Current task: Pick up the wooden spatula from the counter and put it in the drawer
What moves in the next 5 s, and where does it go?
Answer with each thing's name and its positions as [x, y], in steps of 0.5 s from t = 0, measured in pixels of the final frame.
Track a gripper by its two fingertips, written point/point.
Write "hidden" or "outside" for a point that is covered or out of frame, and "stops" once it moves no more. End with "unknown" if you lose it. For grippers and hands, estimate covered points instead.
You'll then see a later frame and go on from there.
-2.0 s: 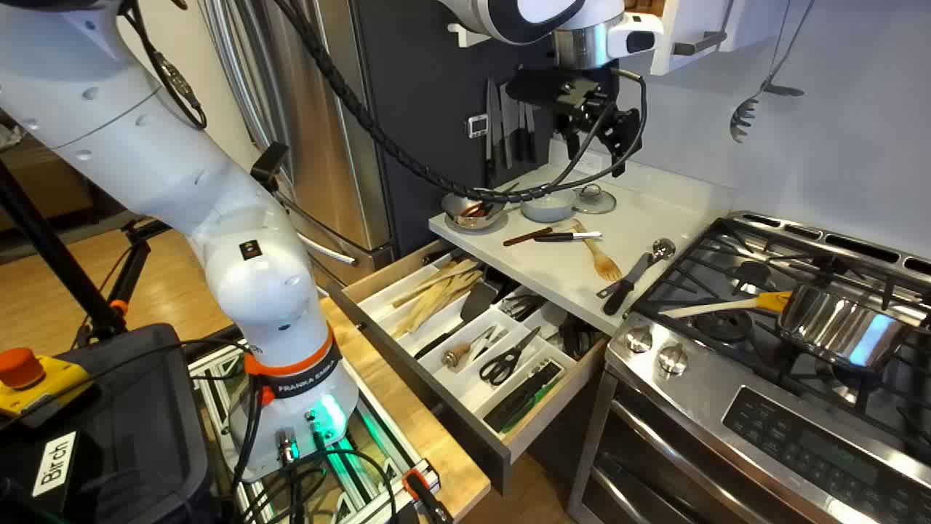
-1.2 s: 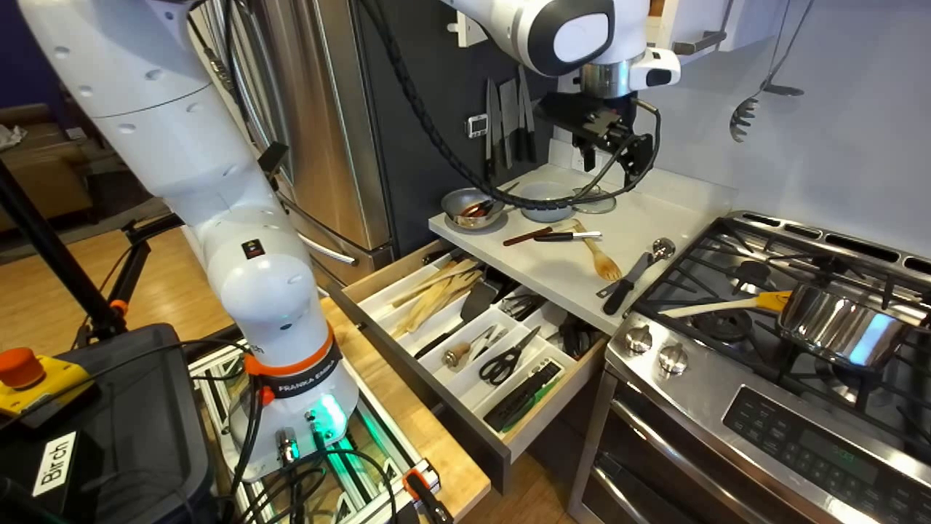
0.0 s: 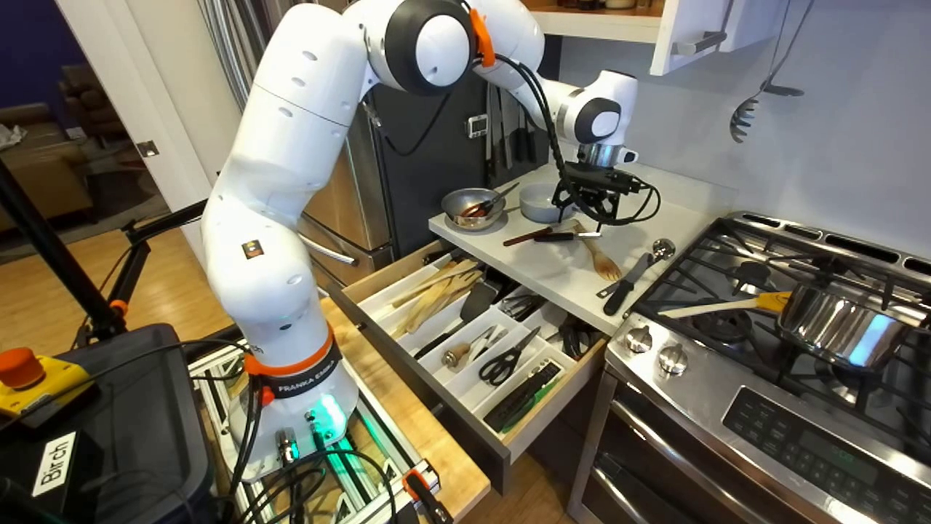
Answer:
wooden spatula: [598, 255] [598, 255] [598, 255] [598, 255] [599, 255] [600, 256] [598, 256] [597, 256] [595, 255] [596, 237] [602, 215]
gripper: [598, 232]/[563, 223] [590, 233]/[558, 229] [591, 243]/[561, 242] [611, 236]/[582, 244] [604, 247]/[589, 251] [604, 252]/[600, 252] [607, 243]/[585, 244] [611, 250]/[581, 249] [607, 258]/[593, 257] [601, 248]/[591, 248] [607, 196]/[596, 200]

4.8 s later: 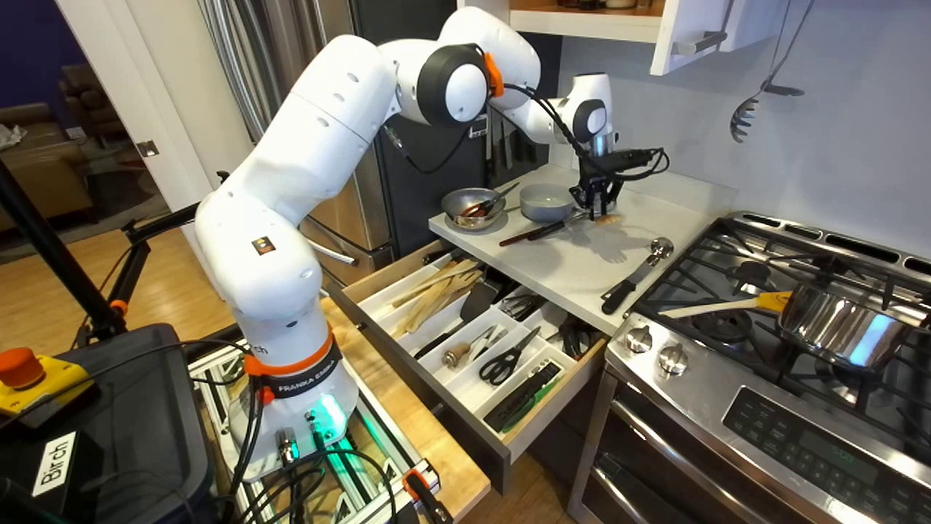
wooden spatula: [595, 217] [612, 217] [598, 278] [598, 282] [598, 282] [598, 282] [598, 282] [598, 282] [598, 279] [585, 270] [553, 242]
gripper: [605, 218]/[594, 220] [616, 174]/[605, 180] [596, 190]/[585, 196] [622, 238]/[589, 244] [621, 235]/[584, 237] [623, 259]/[591, 249] [612, 278]/[586, 263] [611, 284]/[591, 267] [606, 285]/[597, 276] [597, 272]/[591, 267] [561, 239]/[554, 236]

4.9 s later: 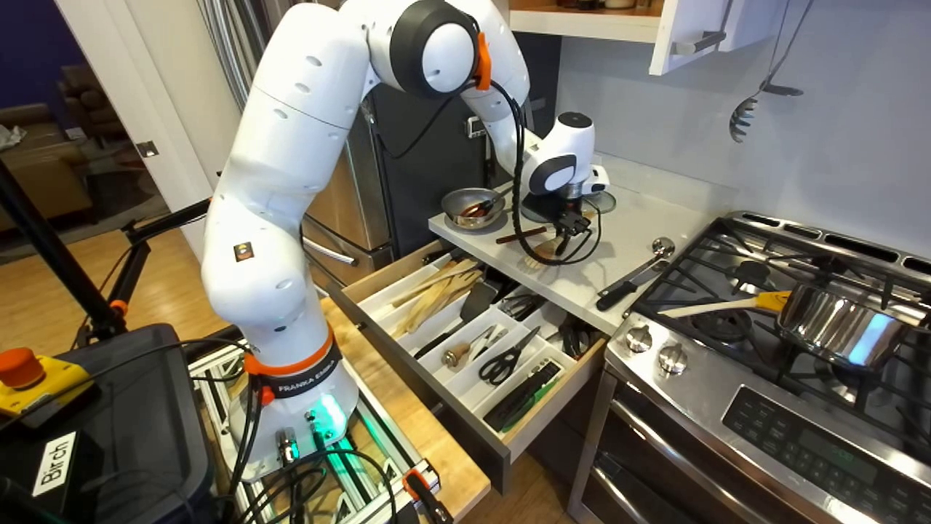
wooden spatula: [557, 243] [529, 238] [484, 255] [474, 279] [482, 300] [462, 308] [438, 305] [431, 304] [426, 300] stops
gripper: [566, 240]/[559, 236] [543, 231]/[535, 229] [474, 236]/[466, 234] [485, 273]/[477, 272] [491, 289]/[482, 291] [466, 303]/[457, 304] [439, 296]/[430, 294] [440, 297]/[431, 295] [443, 291]/[435, 288] [430, 286]/[423, 283] [427, 291]/[418, 287]

